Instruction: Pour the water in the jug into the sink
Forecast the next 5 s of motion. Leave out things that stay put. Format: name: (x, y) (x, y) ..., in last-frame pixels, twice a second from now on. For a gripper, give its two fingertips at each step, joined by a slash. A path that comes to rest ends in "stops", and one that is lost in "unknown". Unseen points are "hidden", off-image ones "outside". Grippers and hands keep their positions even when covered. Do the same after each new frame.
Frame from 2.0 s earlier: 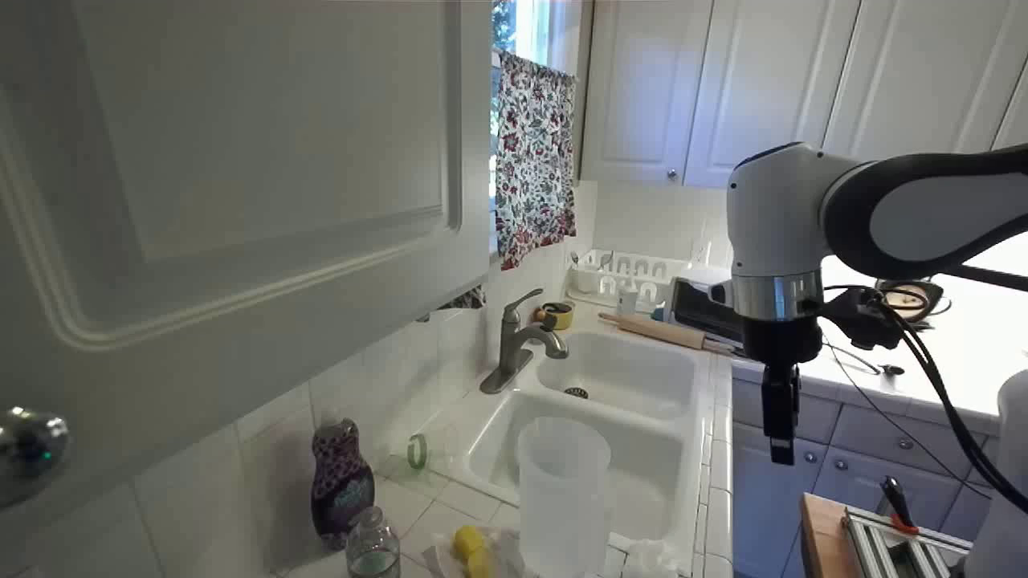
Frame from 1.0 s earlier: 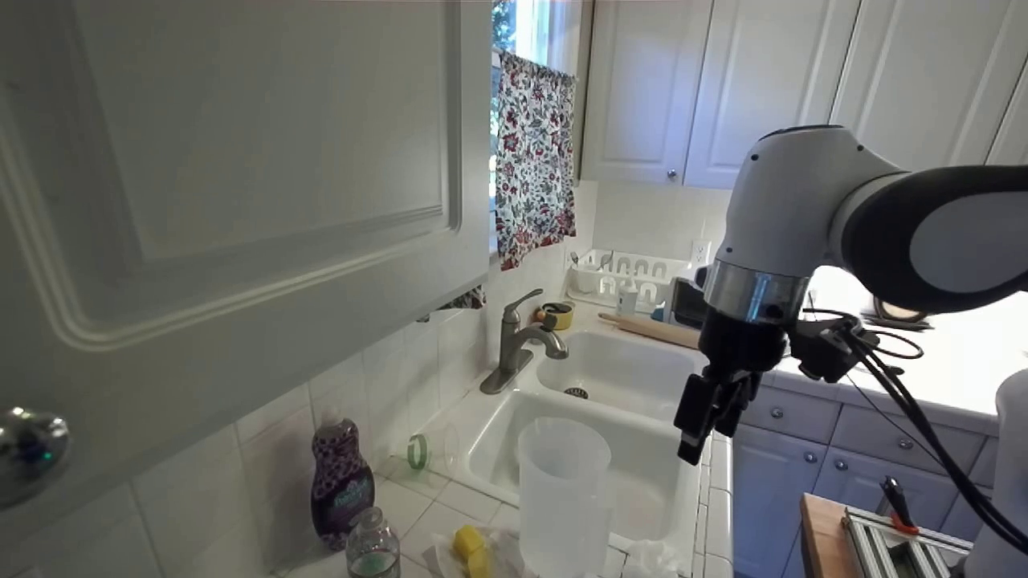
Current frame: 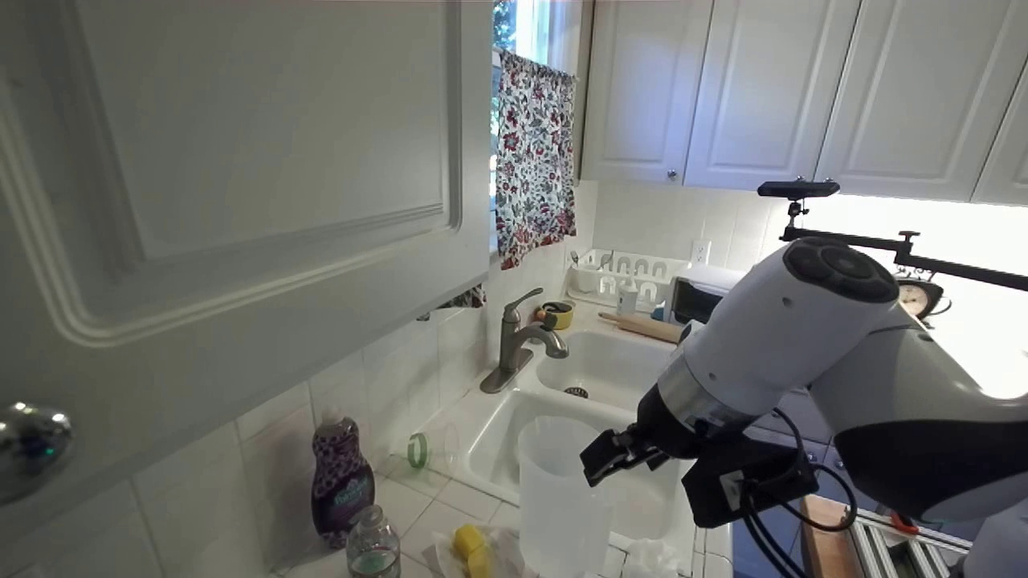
translucent plastic jug: (564, 498) (564, 498) (564, 498) (564, 498) (564, 498) (564, 498) (564, 498) (563, 498) (561, 499) (565, 484) (572, 452)
gripper: (646, 464)/(591, 479) (643, 485)/(586, 498) (640, 485)/(583, 499) (637, 495)/(579, 512) (637, 495)/(579, 509) (627, 492)/(571, 509) (617, 489)/(562, 507) (598, 503)/(568, 514) (593, 509)/(572, 516) (597, 485)/(576, 489) (601, 438)/(580, 437)

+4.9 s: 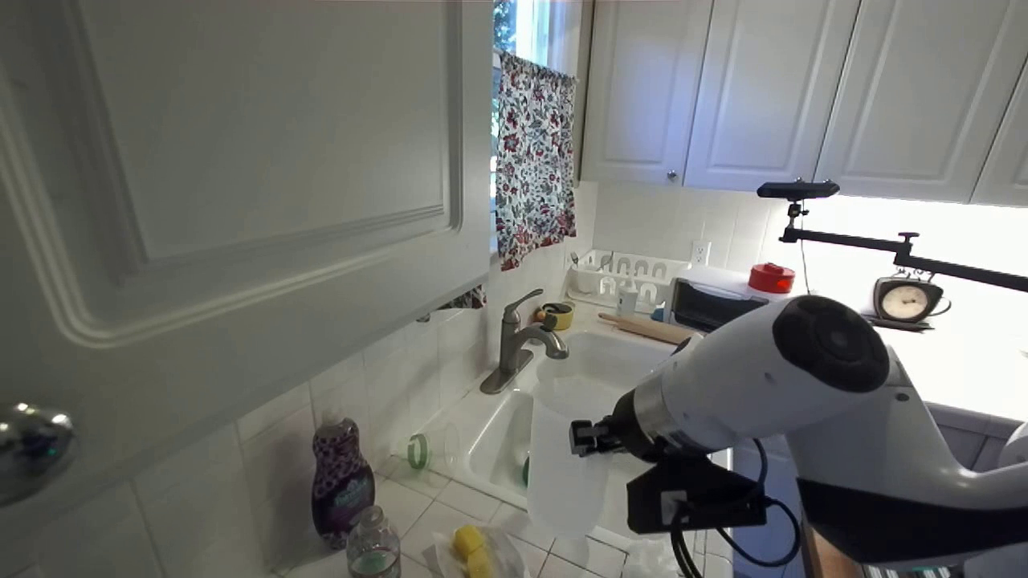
translucent plastic jug: (572, 456) (573, 441) (573, 475) (586, 477) (612, 478) (615, 462) (608, 454) (609, 454) (609, 450) (611, 433) (601, 417)
gripper: (601, 449)/(580, 450) (603, 418)/(583, 413) (609, 431)/(589, 423) (625, 426)/(604, 415) (648, 421)/(627, 411) (650, 403)/(630, 392) (643, 394)/(622, 383) (643, 398)/(622, 388) (641, 390)/(621, 381) (643, 367)/(622, 360) (626, 352)/(606, 347)

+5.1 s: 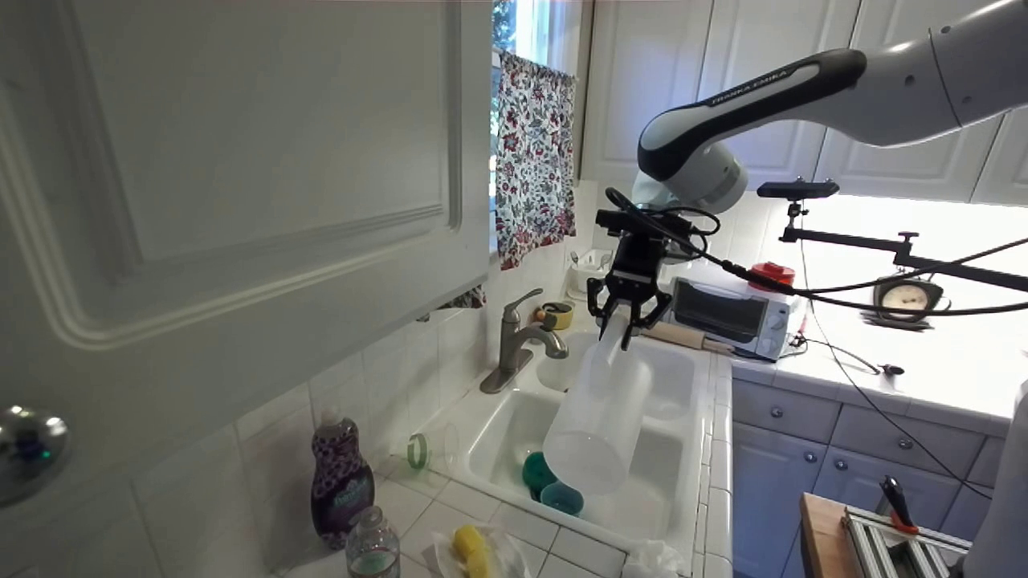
gripper: (624, 350)/(604, 345) (614, 344)/(595, 340) (613, 341)/(594, 338) (615, 339)/(596, 337) (615, 339)/(596, 336) (616, 341)/(597, 339) (619, 338)/(599, 337) (619, 337)/(600, 336) (621, 336)/(602, 336) (603, 336)/(585, 334) (609, 355)/(590, 354)

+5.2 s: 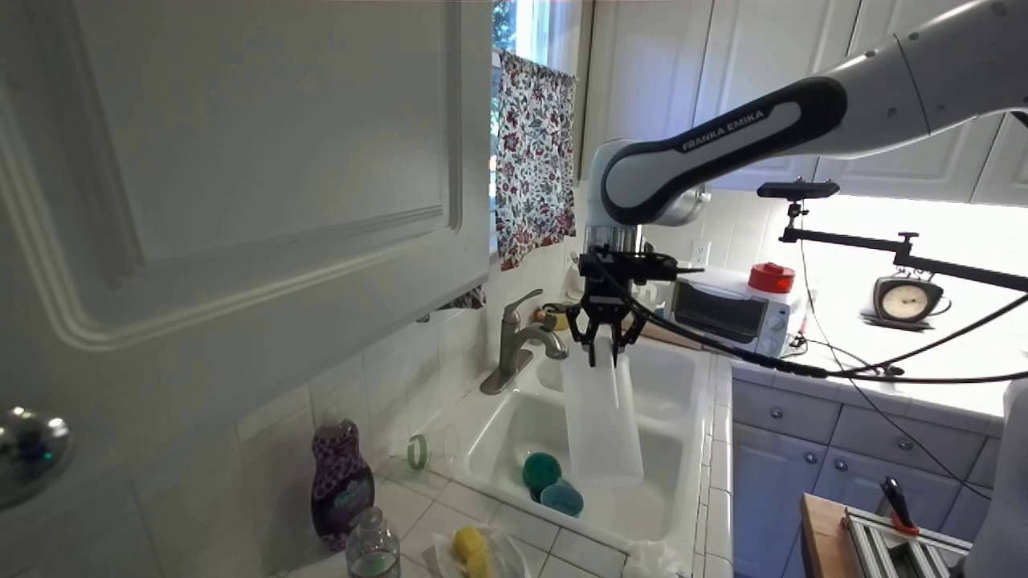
translucent plastic jug: (601, 414) (599, 435) (586, 444) (565, 437) (565, 439) (560, 449) (553, 468) (550, 481) (549, 492) (549, 501) (549, 501)
gripper: (612, 366)/(593, 365) (618, 385)/(600, 386) (624, 417)/(607, 419) (599, 413)/(585, 416) (600, 413)/(585, 416) (596, 422)/(582, 428) (593, 444)/(578, 452) (592, 460)/(578, 471) (592, 482)/(578, 495) (596, 486)/(577, 505) (622, 517)/(589, 561)

